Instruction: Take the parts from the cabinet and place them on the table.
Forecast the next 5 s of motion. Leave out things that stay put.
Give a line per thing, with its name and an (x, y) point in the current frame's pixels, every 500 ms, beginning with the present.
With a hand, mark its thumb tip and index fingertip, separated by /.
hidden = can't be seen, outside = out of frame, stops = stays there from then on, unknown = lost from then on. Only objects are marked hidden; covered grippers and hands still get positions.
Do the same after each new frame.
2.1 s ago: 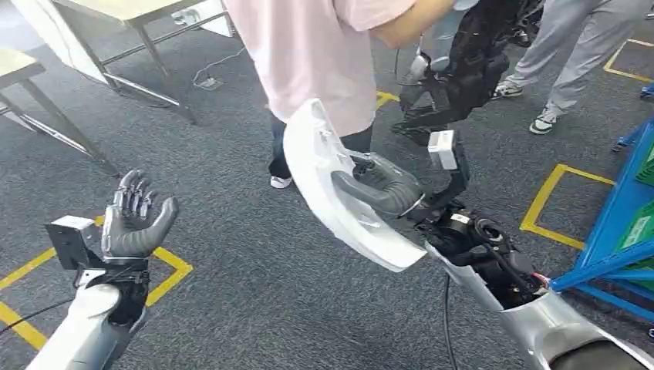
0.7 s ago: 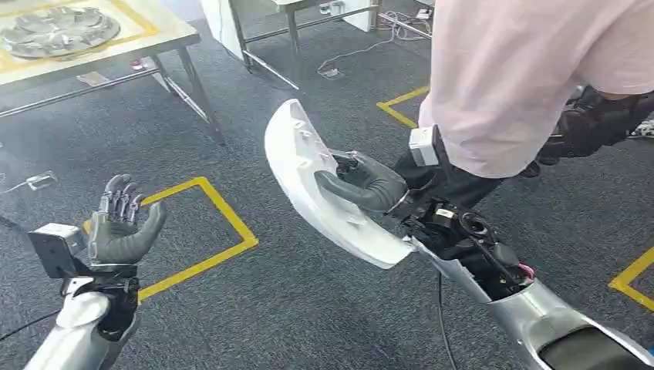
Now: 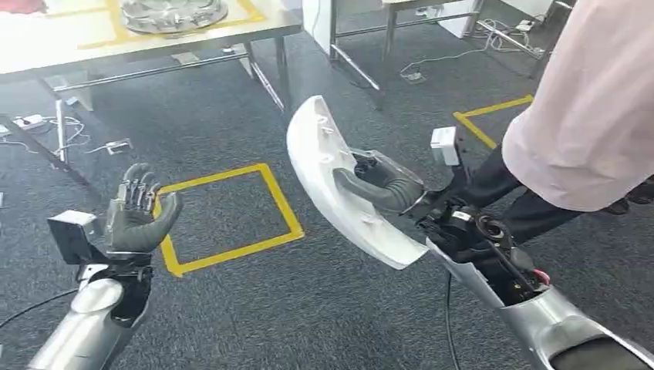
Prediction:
white curved plastic cover: (342, 189) (322, 188) (334, 189) (325, 190) (317, 191) (311, 190) (315, 190) (314, 188) (306, 185) (298, 181) (300, 178)
left robot hand: (176, 194)/(157, 185) (155, 198)/(137, 190) (174, 193)/(156, 185) (163, 194)/(146, 187) (155, 195)/(137, 189) (152, 195)/(133, 188) (158, 193)/(139, 186) (161, 194)/(143, 187) (157, 197)/(139, 189) (153, 199)/(134, 192) (161, 197)/(141, 186)
right robot hand: (334, 172)/(347, 152) (316, 173)/(329, 151) (327, 173)/(340, 151) (317, 174)/(330, 153) (309, 176)/(321, 154) (303, 175)/(316, 153) (306, 175)/(318, 153) (305, 173)/(317, 151) (298, 170)/(310, 148) (290, 168)/(302, 145) (293, 164)/(304, 140)

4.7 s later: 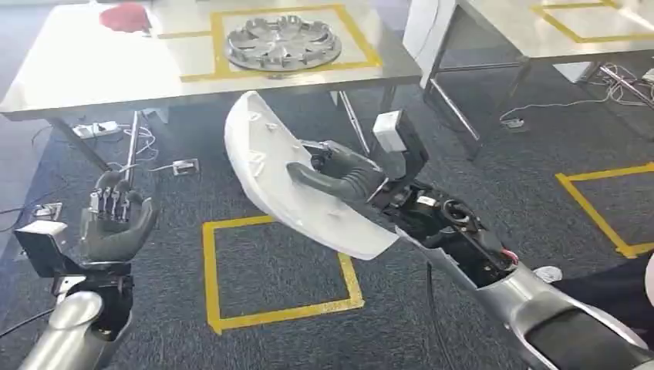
white curved plastic cover: (294, 180) (304, 177) (286, 169) (295, 168) (283, 166) (291, 167) (274, 169) (282, 169) (266, 166) (279, 164) (251, 158)
left robot hand: (151, 200)/(133, 193) (168, 194)/(146, 181) (158, 195)/(139, 183) (171, 192)/(149, 179) (165, 194)/(144, 181) (176, 188)/(155, 178) (163, 193)/(144, 182) (175, 189)/(155, 183) (168, 193)/(148, 184) (183, 187)/(165, 178) (173, 190)/(153, 181)
right robot hand: (287, 167)/(299, 144) (296, 163)/(308, 137) (278, 155)/(289, 129) (287, 153)/(298, 126) (274, 152)/(285, 124) (282, 152)/(294, 126) (265, 156)/(278, 130) (273, 156)/(287, 132) (258, 154)/(272, 129) (270, 150)/(282, 123) (242, 146)/(253, 119)

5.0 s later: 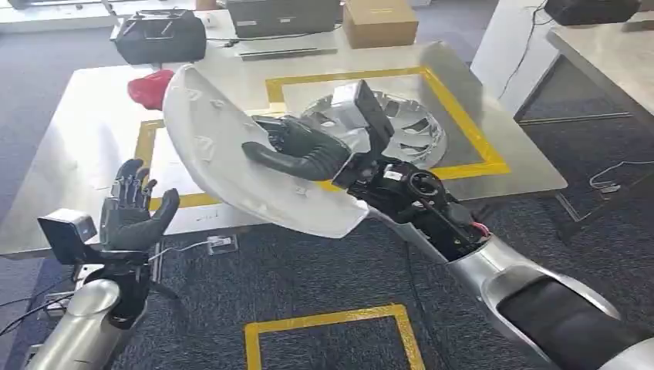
white curved plastic cover: (251, 158) (270, 160) (265, 163) (259, 165) (253, 163) (246, 160) (248, 166) (247, 170) (245, 175) (256, 177) (254, 171)
left robot hand: (173, 190)/(153, 181) (188, 187)/(168, 178) (186, 189)/(166, 180) (183, 191)/(163, 182) (176, 189)/(156, 180) (170, 188)/(148, 179) (138, 192)/(111, 184) (119, 196)/(92, 186) (114, 198)/(86, 187) (121, 193)/(92, 182) (122, 193)/(94, 182)
right robot hand: (242, 146)/(253, 119) (260, 148)/(271, 122) (254, 151)/(266, 124) (249, 153)/(260, 126) (244, 151)/(254, 123) (238, 148)/(247, 121) (238, 154)/(248, 130) (236, 158)/(246, 136) (234, 163)/(244, 142) (245, 164)/(253, 143) (243, 157)/(253, 137)

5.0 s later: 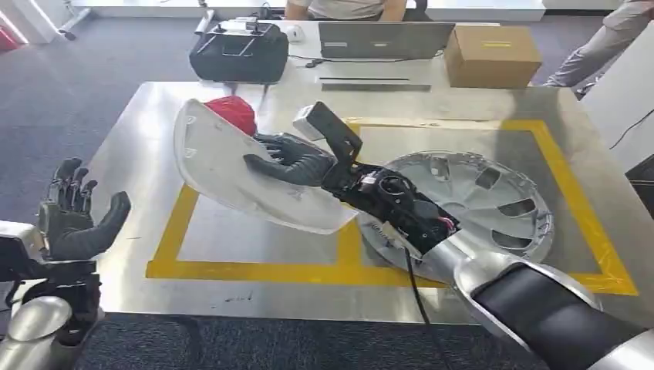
white curved plastic cover: (254, 171) (243, 171) (243, 189) (253, 202) (264, 201) (274, 200) (282, 203) (278, 202) (276, 191) (288, 192) (281, 195)
left robot hand: (122, 193)/(94, 182) (120, 184)/(94, 171) (127, 181)/(102, 169) (133, 181)/(111, 169) (136, 180)/(115, 169) (148, 181)/(128, 171) (158, 182)/(138, 172) (155, 182)/(139, 172) (138, 184)/(133, 174) (109, 191)/(125, 179) (93, 191)/(118, 182)
right robot hand: (243, 157)/(253, 137) (235, 156)/(245, 138) (231, 175)/(238, 156) (245, 188)/(253, 171) (264, 189)/(272, 166) (275, 189)/(282, 163) (281, 190)/(289, 159) (286, 186)/(294, 155) (308, 159)/(297, 141) (341, 104)/(299, 101) (375, 124)/(318, 111)

